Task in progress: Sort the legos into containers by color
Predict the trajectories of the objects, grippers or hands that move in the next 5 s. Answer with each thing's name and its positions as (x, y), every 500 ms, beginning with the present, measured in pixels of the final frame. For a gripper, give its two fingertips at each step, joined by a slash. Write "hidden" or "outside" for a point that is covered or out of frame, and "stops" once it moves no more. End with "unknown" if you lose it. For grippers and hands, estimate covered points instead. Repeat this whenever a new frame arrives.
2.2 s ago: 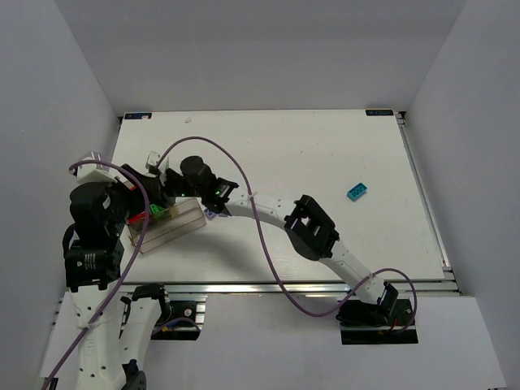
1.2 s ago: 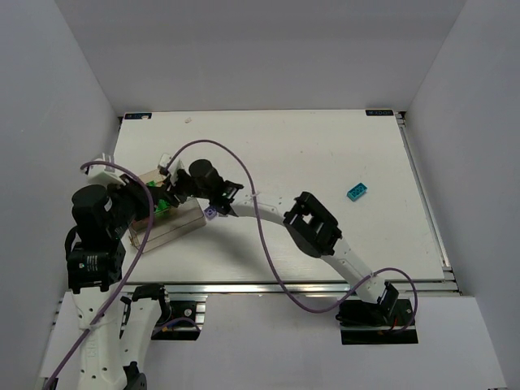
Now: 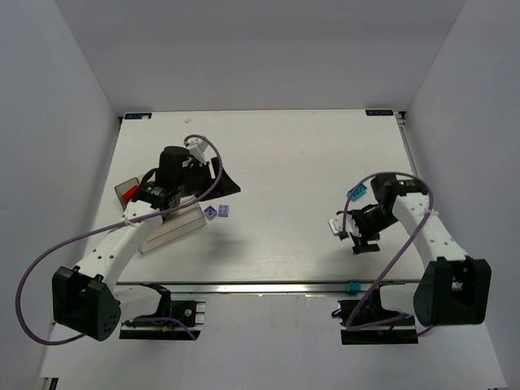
small teal lego brick: (353, 287) (353, 287) (352, 287) (349, 287) (347, 288) (346, 288) (336, 285) (291, 240) (239, 174) hidden (185, 192)
robot's left gripper: (225, 192)/(240, 189) (234, 195)/(248, 193) (235, 202)/(250, 201) (236, 205)/(251, 204) (233, 209)/(248, 209) (233, 211)/(248, 210) (233, 210)/(248, 209) (219, 181)/(236, 181) (190, 156)/(210, 152) (177, 161)/(198, 156) (179, 165)/(200, 160)
robot's right gripper: (353, 253)/(343, 231) (363, 278)/(352, 261) (361, 287)/(351, 271) (357, 288)/(348, 272) (351, 295)/(341, 278) (347, 289)/(344, 282) (333, 289)/(330, 283) (305, 255)/(303, 248) (224, 169)/(225, 163) (172, 176)/(174, 171) (171, 182)/(176, 170)

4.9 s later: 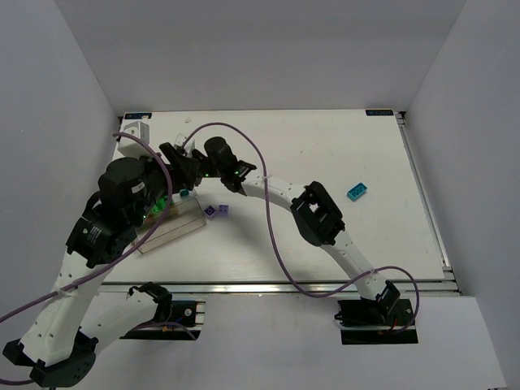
long teal lego brick: (357, 192) (357, 192) (357, 192) (357, 192) (350, 186) (337, 177) (269, 172) (198, 170) hidden (175, 183) hidden
robot's left gripper: (177, 165)/(197, 160) (227, 167)/(227, 167) (245, 186)/(259, 185) (245, 189)/(259, 189) (236, 190)/(251, 190) (231, 195)/(246, 193) (211, 177)/(227, 175) (178, 180)/(195, 175) (171, 188)/(189, 182) (183, 190)/(186, 188) (216, 206)/(234, 204)
robot's right gripper: (171, 182)/(176, 171) (228, 151)/(228, 151) (346, 154)/(369, 156) (358, 187)/(382, 193) (350, 191)/(366, 196) (341, 185)/(347, 187) (264, 166)/(267, 163) (190, 180)/(192, 176) (172, 190)/(178, 175) (188, 182)/(189, 181) (258, 182)/(261, 166)

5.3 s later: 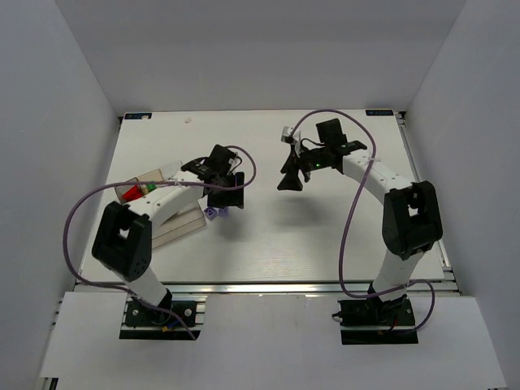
purple square lego brick: (223, 210) (223, 210) (223, 209) (227, 206) (210, 203) (186, 212) (183, 217) stops
purple square lego brick: (210, 213) (210, 213) (210, 213) (210, 213) (210, 213) (210, 213) (210, 213) (210, 213) (211, 214) (219, 199) (206, 205)
robot's left gripper: (225, 207)/(242, 207) (220, 197)/(237, 199) (217, 206)/(233, 208) (222, 209)/(231, 210) (208, 179)/(217, 177) (179, 210)/(190, 206) (167, 206)/(187, 199) (141, 210)/(161, 197) (137, 215)/(158, 201) (135, 218)/(154, 203) (136, 220)/(154, 204)
robot's right gripper: (277, 187)/(280, 172) (288, 192)/(293, 179) (289, 192)/(294, 178) (290, 194)/(294, 180) (291, 194)/(291, 194) (270, 213)/(269, 197) (240, 218)/(230, 196) (212, 220)/(200, 200) (214, 217)/(208, 210) (223, 205)/(221, 196) (193, 213)/(192, 204)

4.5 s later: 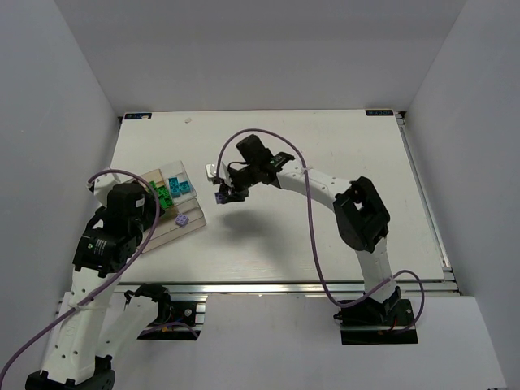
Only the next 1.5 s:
purple square lego brick: (220, 197) (204, 206) (192, 213) (191, 215)
robot's left gripper: (135, 218)/(154, 203) (136, 221)/(154, 205) (140, 221)/(158, 205) (171, 205)/(190, 195)
robot's right gripper: (221, 202)/(219, 194) (193, 213)/(192, 204) (191, 213)/(190, 192) (232, 153)/(249, 134)

